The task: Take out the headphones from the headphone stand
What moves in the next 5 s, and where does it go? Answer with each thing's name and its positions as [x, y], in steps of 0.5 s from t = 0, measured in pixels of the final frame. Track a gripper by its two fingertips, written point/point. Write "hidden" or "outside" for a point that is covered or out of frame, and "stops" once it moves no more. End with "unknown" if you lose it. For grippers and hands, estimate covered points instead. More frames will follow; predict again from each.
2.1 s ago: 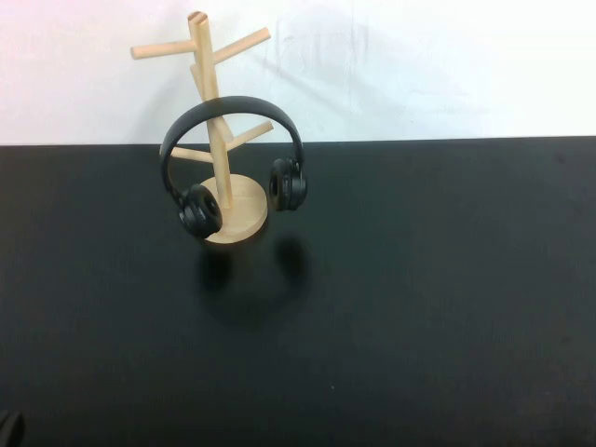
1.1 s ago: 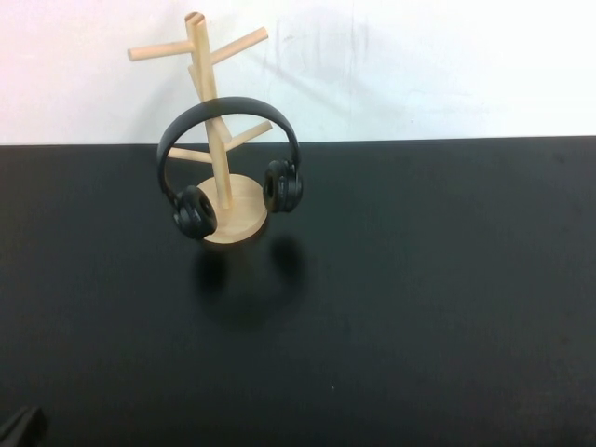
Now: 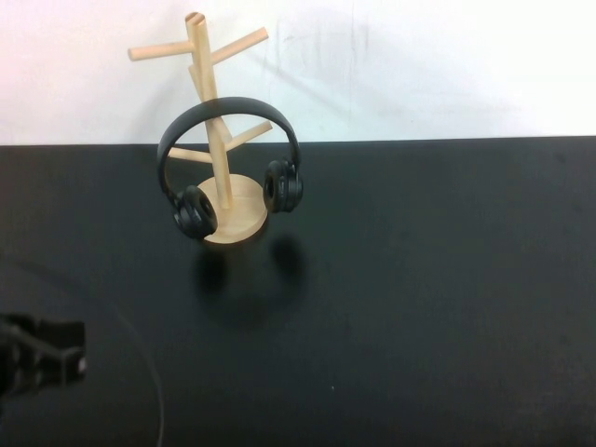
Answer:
robot's left gripper: [76, 334]/[76, 334] [172, 296]/[172, 296] [151, 228]/[176, 240] [144, 142]/[194, 161] [141, 122]/[189, 139] [152, 126]/[188, 141] [160, 124]/[171, 128] [170, 124]/[170, 124] [163, 121]/[163, 121] [200, 178]/[200, 178] [161, 141]/[213, 171]

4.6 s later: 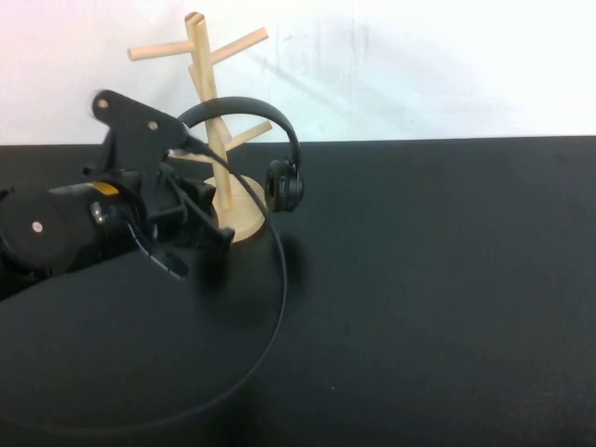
black headphones: [231, 169] [230, 169] [230, 169] [230, 169] [233, 175] [249, 169] [304, 230] [341, 324] [332, 340] [327, 346] [327, 346]
robot's left gripper: [206, 194]/[206, 195] [145, 120]/[204, 153] [152, 108]/[203, 148] [149, 91]/[199, 127] [168, 126]/[186, 138] [176, 120]/[178, 121] [255, 168]/[258, 170] [284, 288]/[286, 289] [266, 296]/[272, 300] [254, 274]/[277, 291] [186, 321]/[187, 322]

